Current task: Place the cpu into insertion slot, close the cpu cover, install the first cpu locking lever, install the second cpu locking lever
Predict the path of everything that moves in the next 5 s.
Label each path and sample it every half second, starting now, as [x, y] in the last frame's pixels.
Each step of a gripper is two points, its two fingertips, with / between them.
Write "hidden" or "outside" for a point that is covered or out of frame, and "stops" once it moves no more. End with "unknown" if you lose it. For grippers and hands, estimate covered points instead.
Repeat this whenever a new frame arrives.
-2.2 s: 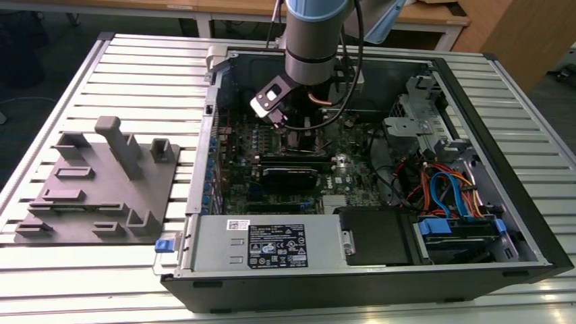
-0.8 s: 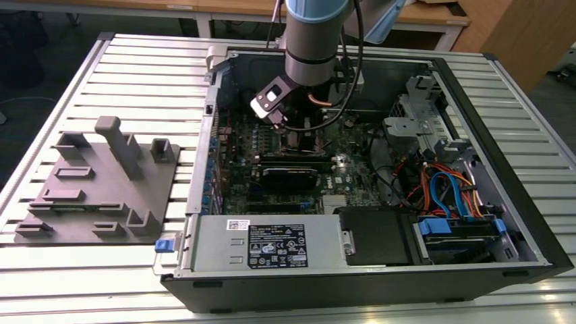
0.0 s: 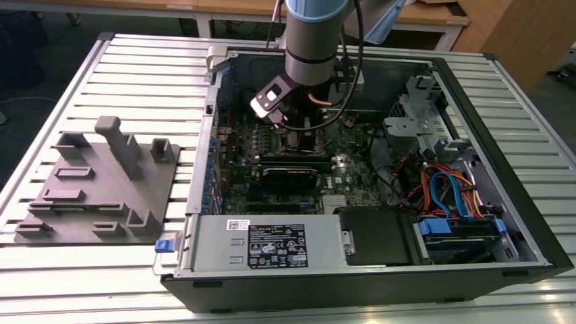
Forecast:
gripper: [301, 156]/[300, 137] [301, 156]/[300, 136] [302, 154]/[300, 134] [302, 152]/[300, 133] [302, 150]/[301, 130] [303, 149]/[301, 129] [302, 145]/[301, 133] [302, 142]/[301, 137] stops

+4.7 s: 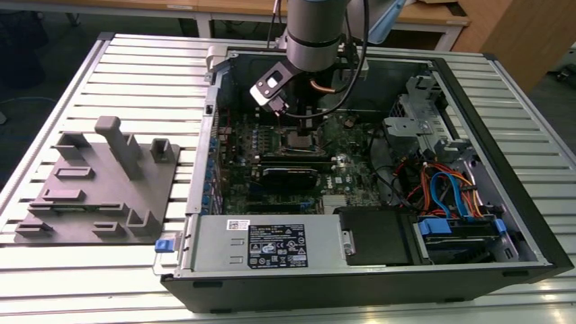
gripper: [302, 140]/[302, 139] [302, 140]/[302, 139] [301, 140]/[301, 139] [301, 140]/[301, 139] [301, 138]/[301, 137] [302, 135]/[302, 134] [302, 131]/[302, 131] [303, 128]/[303, 127] [303, 125]/[303, 125] [304, 122]/[304, 121] [304, 120]/[304, 120]

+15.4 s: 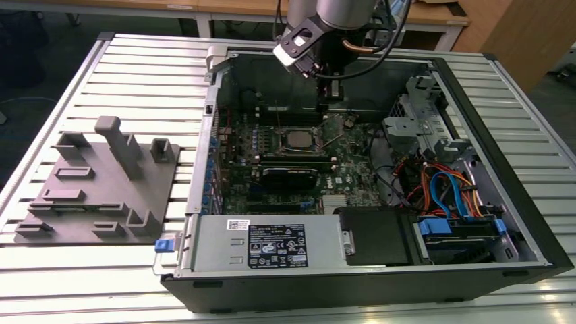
gripper: [319, 116]/[319, 116] [321, 116]/[321, 116] [322, 116]/[322, 116] [323, 116]/[323, 116] [324, 116]/[324, 116] [325, 116]/[325, 116] [327, 117]/[327, 116] [330, 117]/[330, 117] [334, 117]/[334, 117] [338, 119]/[338, 118] [343, 121]/[343, 121]

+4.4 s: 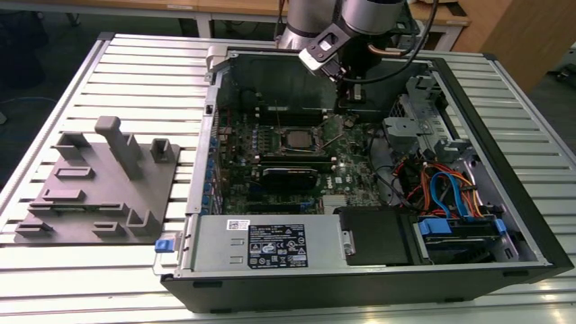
gripper: [337, 118]/[337, 118] [342, 121]/[342, 120] [348, 123]/[348, 123] [350, 126]/[350, 126] [349, 129]/[349, 129] [344, 130]/[344, 130] [343, 130]/[343, 130] [342, 130]/[342, 130] [341, 130]/[341, 130] [337, 130]/[337, 130] [336, 130]/[336, 130]

